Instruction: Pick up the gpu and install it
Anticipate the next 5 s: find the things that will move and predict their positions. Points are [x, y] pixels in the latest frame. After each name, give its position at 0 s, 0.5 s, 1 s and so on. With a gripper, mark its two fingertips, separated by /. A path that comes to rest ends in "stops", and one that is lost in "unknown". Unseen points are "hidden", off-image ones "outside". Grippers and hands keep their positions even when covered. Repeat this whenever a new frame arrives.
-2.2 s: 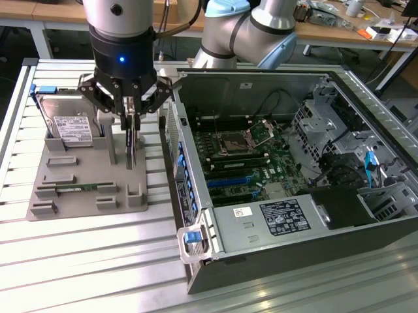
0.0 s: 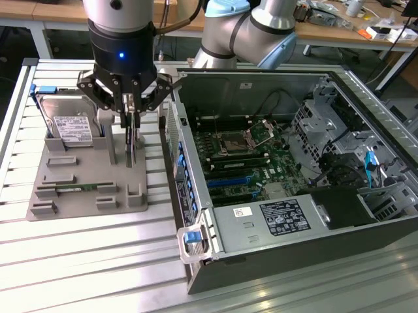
graphics card: [130, 136] [130, 136] [130, 135] [130, 134] [130, 133] [130, 132] [130, 131] [130, 130] [130, 128] stops
gripper: [137, 125]/[127, 125] [137, 124]/[127, 125] [137, 124]/[127, 124] [137, 123]/[127, 123] [137, 122]/[127, 122] [137, 121]/[127, 121] [137, 121]/[127, 121] [137, 119]/[127, 119] [137, 117]/[126, 117] stops

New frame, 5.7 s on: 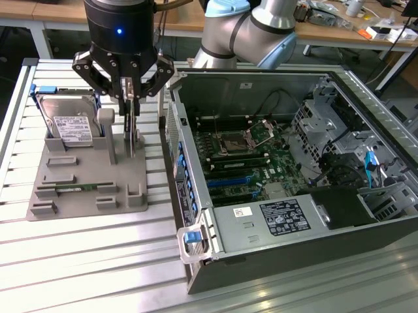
graphics card: [129, 123] [129, 122] [129, 120] [129, 119] [129, 117] [129, 115] [129, 114] [129, 113] stops
gripper: [137, 113]/[126, 113] [137, 111]/[126, 111] [137, 110]/[126, 110] [136, 109]/[126, 109] [136, 107]/[126, 107] [136, 106]/[125, 106] [136, 105]/[125, 105] [136, 104]/[125, 104] stops

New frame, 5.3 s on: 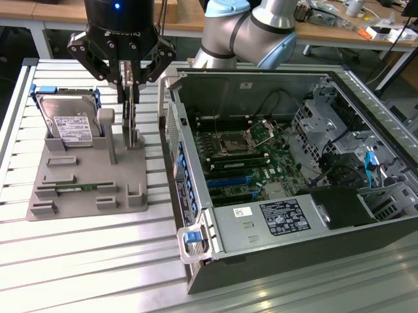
graphics card: [129, 109] [128, 108] [128, 106] [128, 106] [128, 105] [128, 104] [128, 103] [128, 102] [128, 101] stops
gripper: [136, 100]/[125, 100] [136, 99]/[125, 99] [136, 98]/[125, 97] [136, 97]/[125, 97] [136, 96]/[125, 96] [136, 96]/[124, 95] [136, 94]/[124, 94] [136, 93]/[124, 93] stops

